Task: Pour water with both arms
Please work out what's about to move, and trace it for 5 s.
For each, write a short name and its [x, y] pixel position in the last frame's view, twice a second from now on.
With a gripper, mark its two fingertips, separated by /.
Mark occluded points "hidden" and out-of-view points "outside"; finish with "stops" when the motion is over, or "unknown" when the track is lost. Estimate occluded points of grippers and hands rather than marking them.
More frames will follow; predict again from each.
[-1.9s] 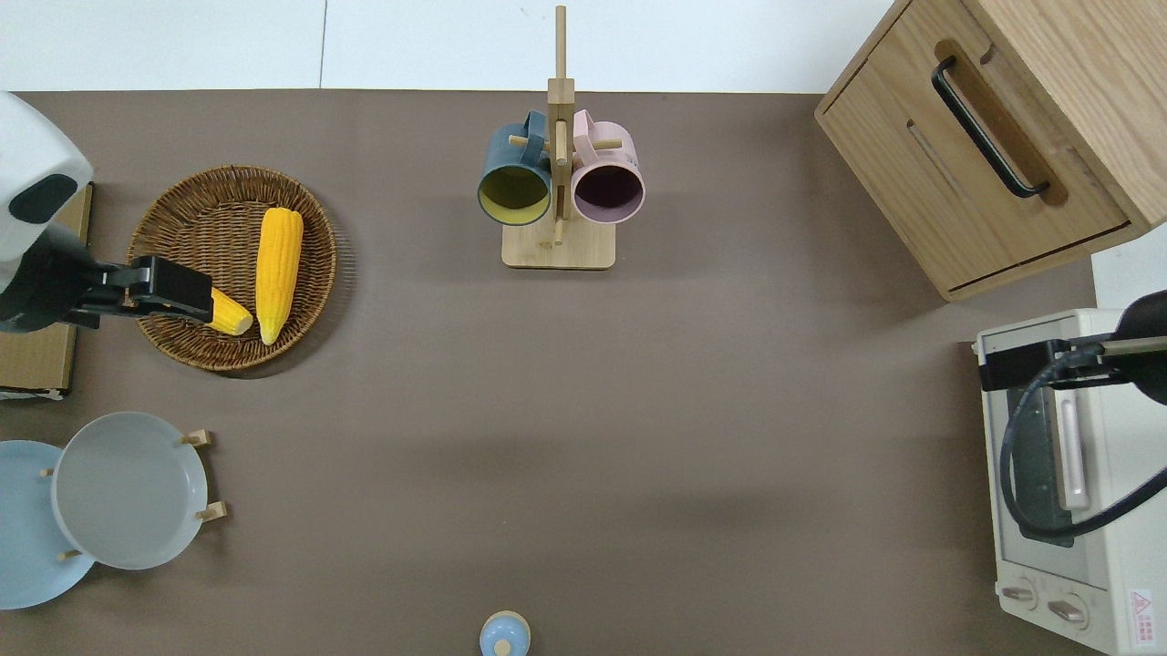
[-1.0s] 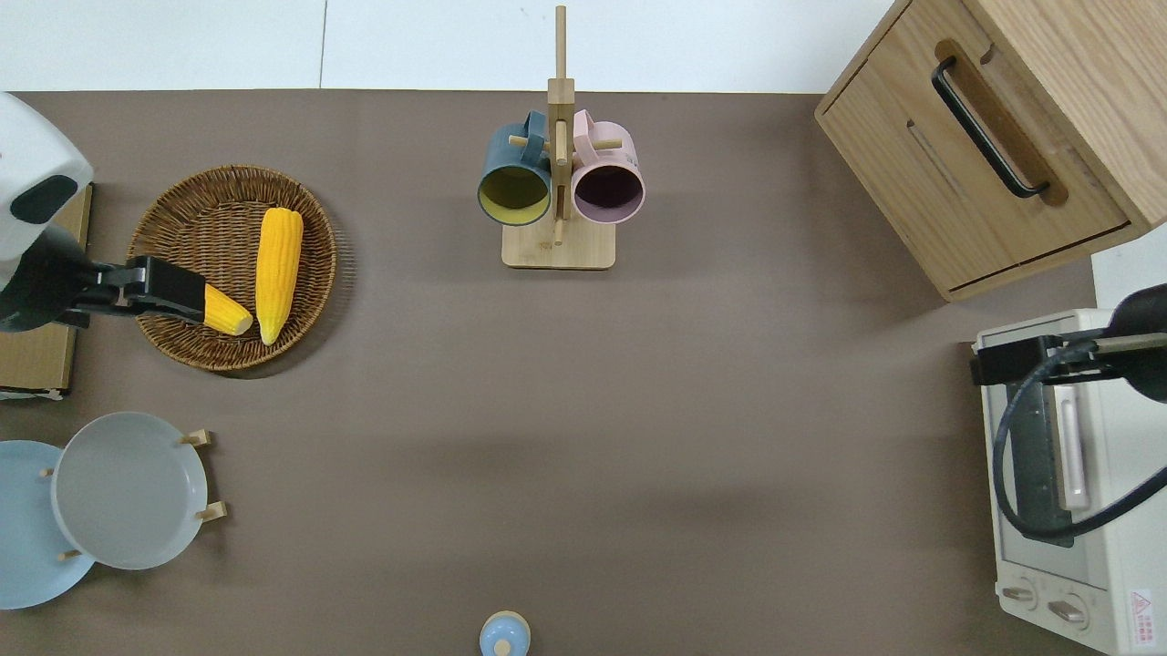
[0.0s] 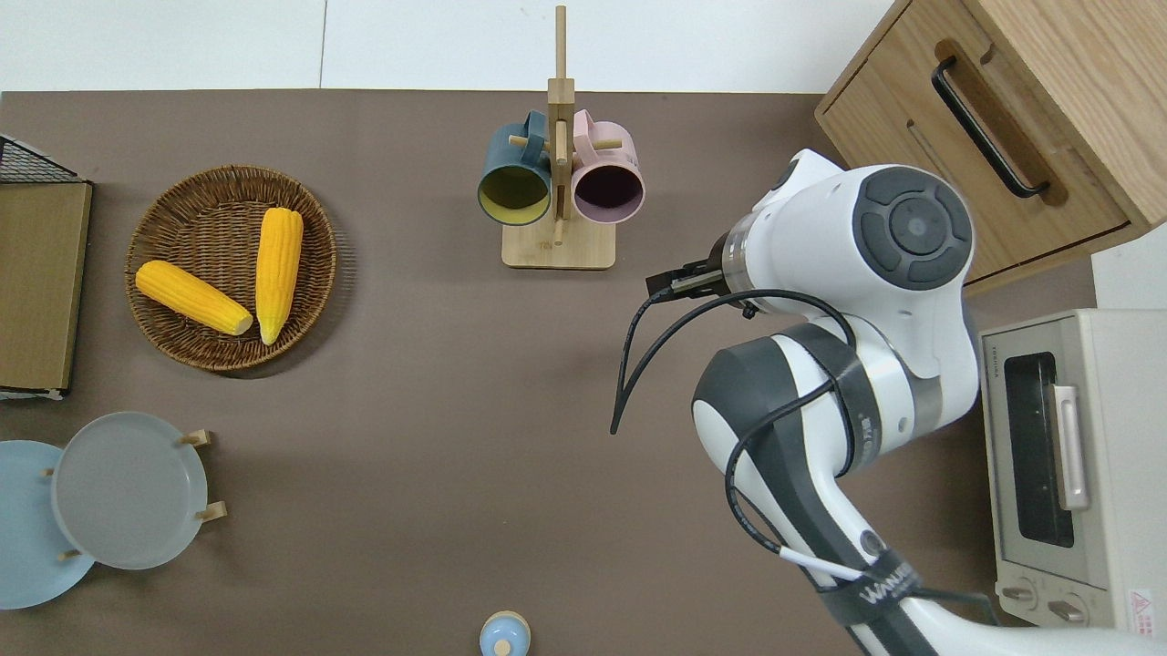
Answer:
pink mug: [605, 171] [605, 171] [605, 171] [605, 171] [624, 164] [643, 156] [668, 152] [724, 171] [739, 236] [640, 322] [569, 364]
right gripper: [649, 282]/[658, 301] [619, 227]/[631, 249] [611, 190]/[636, 211] [599, 190]/[628, 210] [620, 183]/[650, 202] [643, 177]/[674, 193] [671, 173]/[703, 187] [729, 185]/[761, 200] [743, 247]/[776, 257] [644, 329]/[678, 334] [572, 370]/[607, 373]

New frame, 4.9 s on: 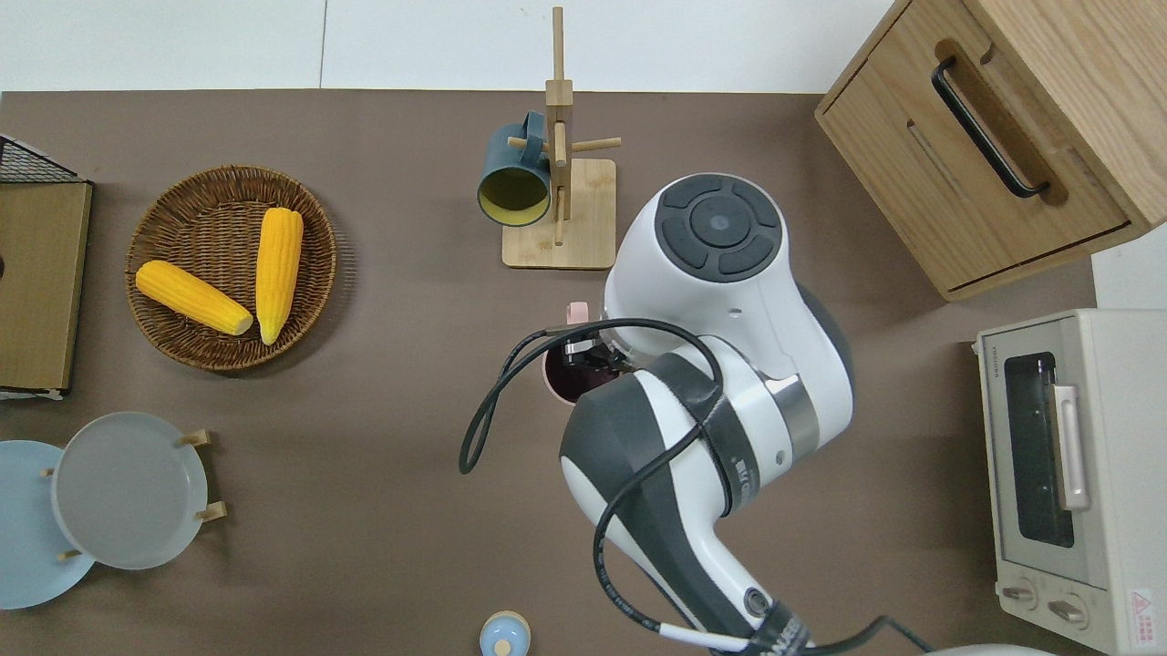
pink mug: [583, 359] [474, 400] [444, 404] [434, 392] [428, 382] stops
clear water bottle with dark base: hidden [109, 374] [180, 413] [212, 428] [229, 434] [241, 436] [281, 451] [319, 468] [351, 484] [383, 500] [408, 508]
left gripper: outside [95, 392]/[113, 339] [171, 428]/[193, 380] [206, 442]/[227, 395] [224, 448]/[244, 401] [236, 451]/[256, 404] [276, 465]/[298, 420] [319, 480]/[343, 440] [344, 492]/[379, 461] [368, 503]/[415, 481] [387, 507]/[443, 492]
right gripper: [587, 364]/[622, 368] [478, 402]/[511, 406] [451, 405]/[483, 410] [441, 392]/[471, 398] [434, 382]/[464, 390] [422, 379]/[461, 390] [423, 369]/[462, 388] [507, 346]/[514, 375] [667, 344]/[671, 375] [828, 342]/[829, 375] [945, 341]/[944, 376]

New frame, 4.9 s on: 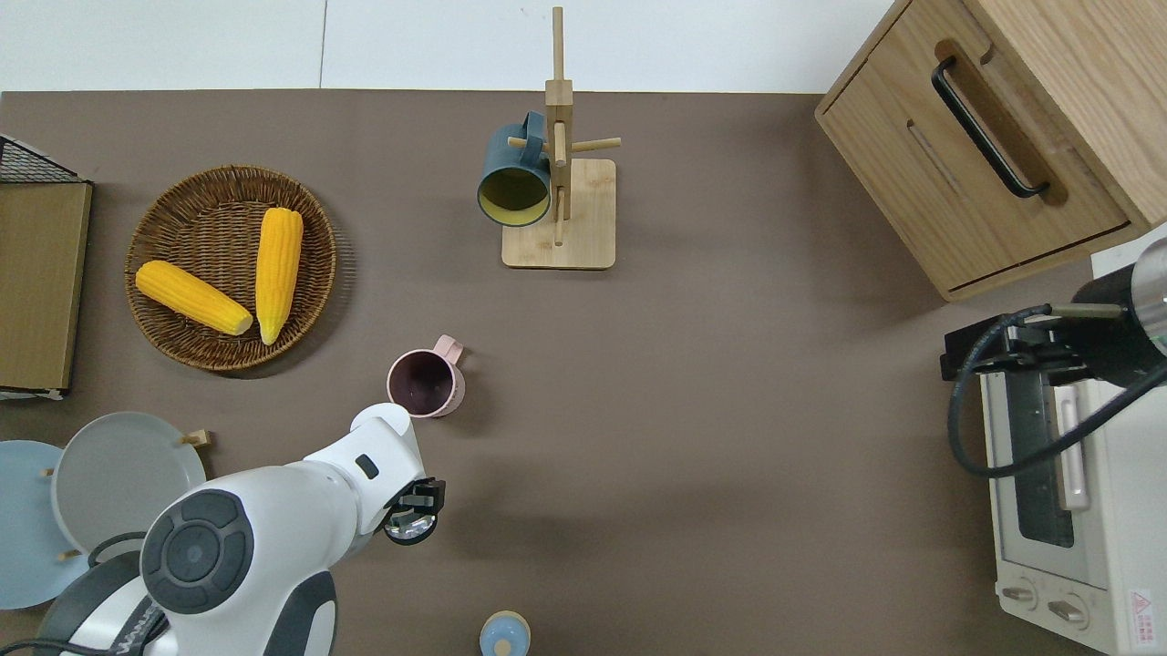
clear water bottle with dark base: [407, 512] [411, 497] [415, 481] [401, 470] [396, 465] [395, 462] [390, 475] [388, 471] stops
left gripper: [387, 512]/[441, 496] [387, 493]/[446, 482] [388, 474]/[452, 468] [370, 461]/[440, 455] [361, 457]/[436, 451] [359, 455]/[435, 448] [353, 468]/[428, 463] stops

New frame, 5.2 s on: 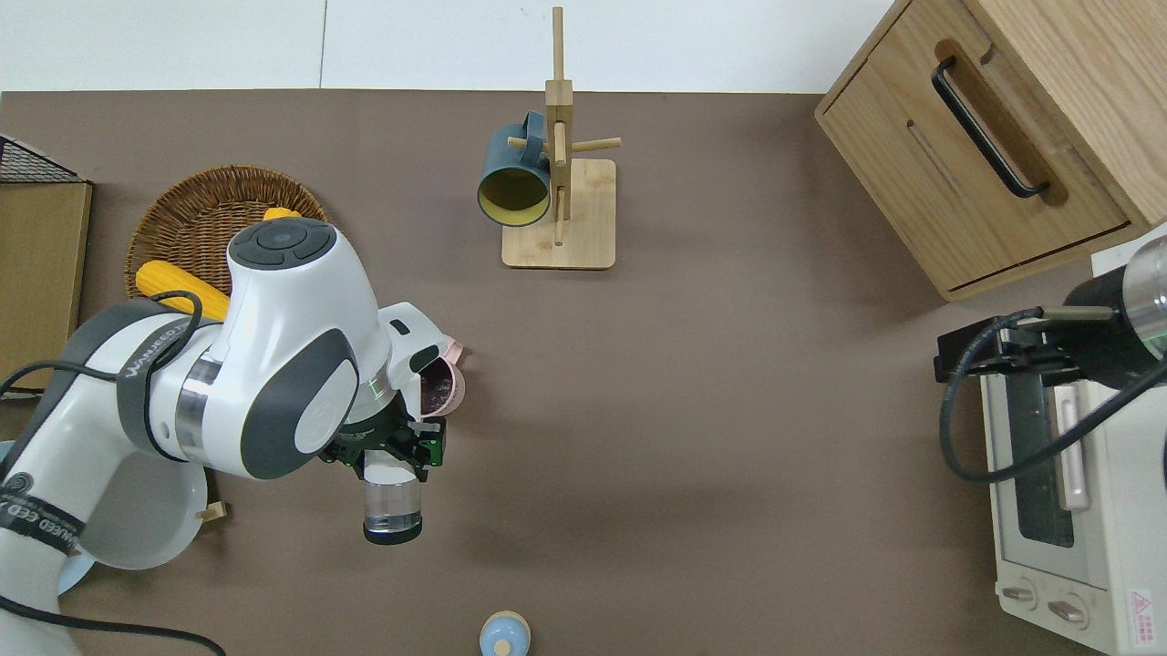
clear water bottle with dark base: [390, 465] [399, 468] [401, 468] [403, 468] [404, 472] [405, 481] [405, 481] [415, 493] [419, 491] [391, 491] [221, 401]
left gripper: [354, 459]/[427, 457] [364, 463]/[437, 461] [367, 463]/[440, 461] [368, 463]/[441, 461] [368, 466]/[441, 463] [370, 474]/[445, 466] [371, 474]/[446, 465] [387, 484]/[450, 471] [392, 485]/[450, 466] [367, 491]/[422, 465] [211, 417]/[241, 370]

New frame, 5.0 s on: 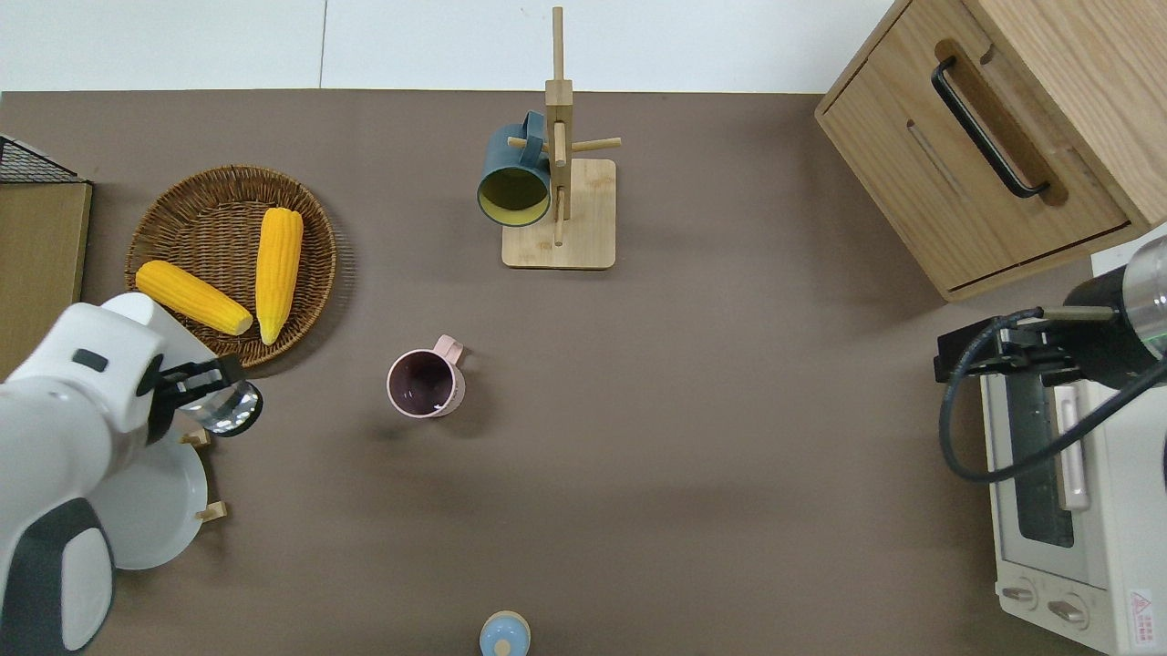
clear water bottle with dark base: [221, 401] [103, 355] [2, 315] hidden hidden hidden hidden hidden hidden hidden hidden

